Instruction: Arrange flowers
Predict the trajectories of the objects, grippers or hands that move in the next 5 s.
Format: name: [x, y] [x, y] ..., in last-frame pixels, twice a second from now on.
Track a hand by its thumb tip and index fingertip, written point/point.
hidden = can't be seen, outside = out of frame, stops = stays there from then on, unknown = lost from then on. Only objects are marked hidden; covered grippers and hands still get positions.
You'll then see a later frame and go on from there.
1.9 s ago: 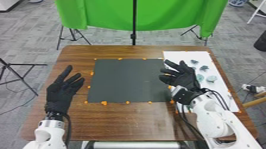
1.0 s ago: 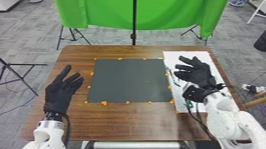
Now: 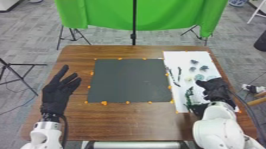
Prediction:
green leafy sprig: [190, 99] [190, 99] hidden hidden hidden hidden hidden [109, 96] stops
left hand: [55, 77]/[66, 66] [54, 77]/[66, 66] [54, 77]/[65, 66] [53, 77]/[64, 67] [49, 77]/[61, 65] [52, 73]/[63, 62] [55, 69]/[68, 57] [59, 65]/[73, 52] [60, 64]/[76, 49] [55, 68]/[69, 55] [54, 70]/[68, 58]
right hand: [197, 82]/[204, 92] [187, 96]/[198, 93] [187, 96]/[193, 92] [186, 97]/[191, 91] [178, 87]/[185, 83] [136, 78]/[141, 72] [118, 80]/[123, 76] [109, 86]/[114, 83] [105, 89]/[110, 86] [102, 88]/[111, 84] [105, 93]/[116, 88]

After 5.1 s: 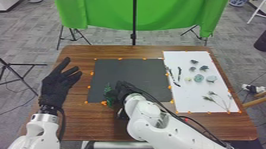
branched sprig with olive buds: [218, 101] [218, 101] [218, 101] [218, 101] [218, 101] [218, 101] [218, 101] [199, 91] [166, 89] [129, 89] [128, 91]
left hand: [54, 70]/[68, 58] [45, 72]/[60, 60] [35, 74]/[53, 63] [29, 76]/[48, 65] [29, 79]/[48, 69] [31, 81]/[49, 71] [33, 82]/[50, 71] [31, 82]/[47, 71] [34, 79]/[49, 69] [38, 76]/[53, 66] [45, 73]/[58, 64]
right hand: [106, 94]/[118, 89] [120, 88]/[132, 82] [134, 81]/[147, 75] [159, 79]/[173, 73] [204, 82]/[217, 78] [215, 98]/[225, 94] [216, 99]/[223, 96] [199, 88]/[205, 84] [164, 86]/[170, 81] [126, 86]/[130, 82] [124, 89]/[128, 85]

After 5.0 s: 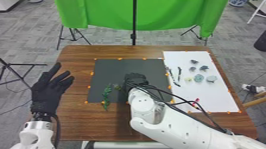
dark V-shaped sprig: [174, 77] [174, 77] [174, 77] [174, 77] [174, 77] [174, 77] hidden [172, 77] [169, 76] [149, 91] [148, 91]
left hand: [45, 73]/[58, 64] [47, 73]/[60, 64] [45, 76]/[59, 67] [45, 77]/[58, 68] [44, 77]/[58, 69] [45, 78]/[59, 69] [46, 78]/[60, 70] [45, 79]/[59, 70] stops
right hand: [124, 89]/[128, 85] [123, 89]/[127, 85] [128, 78]/[137, 71] [157, 70]/[167, 63] [173, 72]/[182, 67] [169, 76]/[176, 71] [165, 77]/[170, 72] [166, 77]/[170, 72] [164, 74]/[170, 68] [152, 90]/[158, 85] [149, 91]/[159, 84]

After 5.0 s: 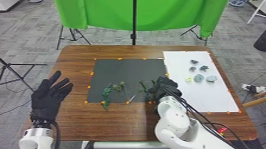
small pale yellow flower: [189, 79] hidden hidden hidden hidden hidden hidden hidden hidden [99, 98] [99, 98]
left hand: [45, 80]/[59, 72] [45, 80]/[58, 71] [45, 80]/[58, 71] [45, 79]/[58, 71] [42, 80]/[55, 71] [39, 78]/[52, 68] [41, 71]/[55, 62] [43, 65]/[57, 56] [39, 73]/[53, 64] [34, 81]/[50, 71] [33, 87]/[49, 77]
right hand: [149, 91]/[159, 84] [165, 87]/[173, 80] [180, 83]/[187, 77] [181, 82]/[186, 76] [173, 80]/[176, 74] [152, 80]/[153, 74] [125, 88]/[125, 82] [98, 96]/[96, 89] [117, 83]/[117, 76] [135, 71]/[138, 63] [185, 70]/[192, 64]

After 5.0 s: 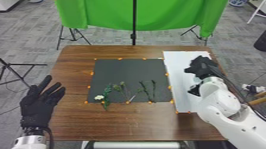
round teal flower: [198, 78] hidden hidden hidden hidden hidden hidden hidden hidden [111, 83] [111, 83]
left hand: [33, 87]/[49, 77] [35, 88]/[49, 78] [35, 87]/[50, 77] [35, 87]/[50, 78] [37, 81]/[52, 72] [40, 74]/[54, 65] [41, 74]/[56, 65] [43, 74]/[58, 65] [43, 77]/[58, 68] [38, 83]/[55, 74] [36, 86]/[54, 77]
right hand: [185, 70]/[192, 64] [195, 79]/[201, 73] [192, 79]/[196, 74] [186, 75]/[191, 69] [148, 73]/[150, 67] [101, 72]/[101, 65] [103, 75]/[102, 68] [104, 78]/[104, 71] [113, 70]/[116, 63] [155, 60]/[163, 54] [203, 72]/[212, 67]

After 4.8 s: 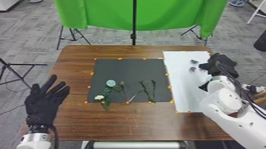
left hand: [35, 85]/[54, 76] [36, 87]/[54, 78] [38, 86]/[55, 78] [39, 86]/[56, 77] [39, 86]/[55, 78] [40, 84]/[56, 76] [42, 81]/[59, 73] [45, 81]/[61, 73] [47, 81]/[62, 74] stops
right hand: [199, 66]/[209, 61] [207, 81]/[215, 76] [205, 81]/[212, 75] [203, 80]/[209, 75] [181, 70]/[186, 65] [132, 70]/[135, 64] [117, 83]/[118, 76] [117, 87]/[117, 80] [117, 87]/[117, 79] [117, 86]/[118, 78] [118, 86]/[119, 78]

